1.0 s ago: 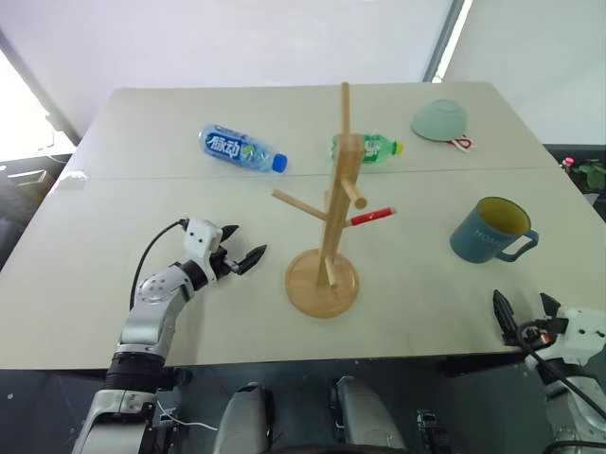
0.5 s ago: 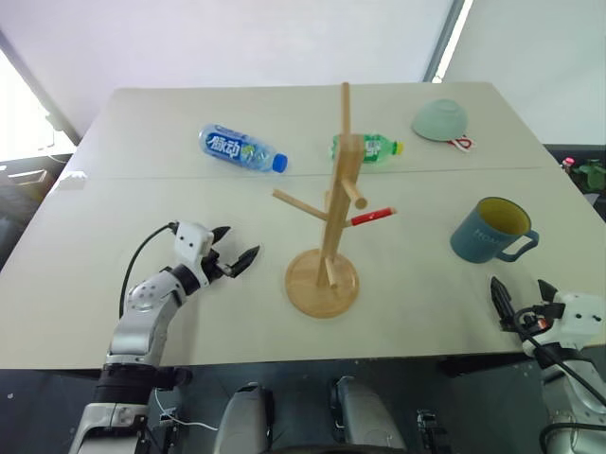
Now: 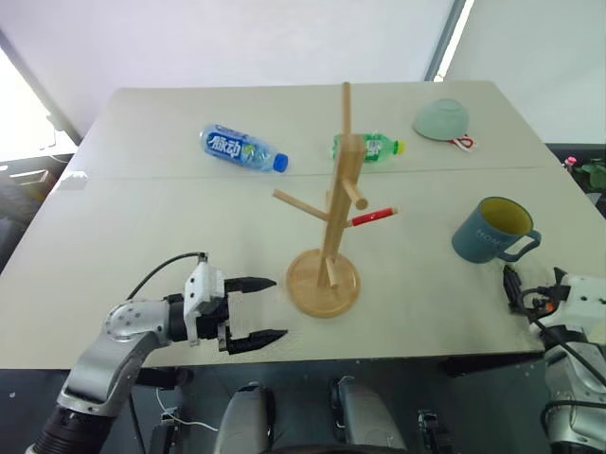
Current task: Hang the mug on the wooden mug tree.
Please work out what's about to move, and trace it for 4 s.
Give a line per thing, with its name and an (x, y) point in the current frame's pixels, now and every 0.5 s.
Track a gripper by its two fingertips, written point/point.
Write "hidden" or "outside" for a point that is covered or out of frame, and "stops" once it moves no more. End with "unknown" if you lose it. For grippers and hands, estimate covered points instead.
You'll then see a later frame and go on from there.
blue mug with yellow interior: (493, 230) (493, 230) (491, 229) (495, 241) (429, 255) (407, 257) (401, 256) (389, 258) (378, 261)
left gripper: (276, 283)/(288, 331) (297, 289)/(306, 345) (299, 291)/(308, 347) (299, 288)/(309, 345) (286, 280)/(296, 330) (273, 255)/(284, 304) (278, 242)/(291, 295) (282, 235)/(295, 288) (284, 230)/(298, 284)
right gripper: (506, 265)/(555, 268) (509, 252)/(558, 258) (503, 246)/(540, 248) (508, 253)/(520, 249) (435, 216)/(438, 209) (399, 206)/(401, 200) (383, 204)/(383, 197) (375, 212)/(377, 187) (369, 220)/(371, 175)

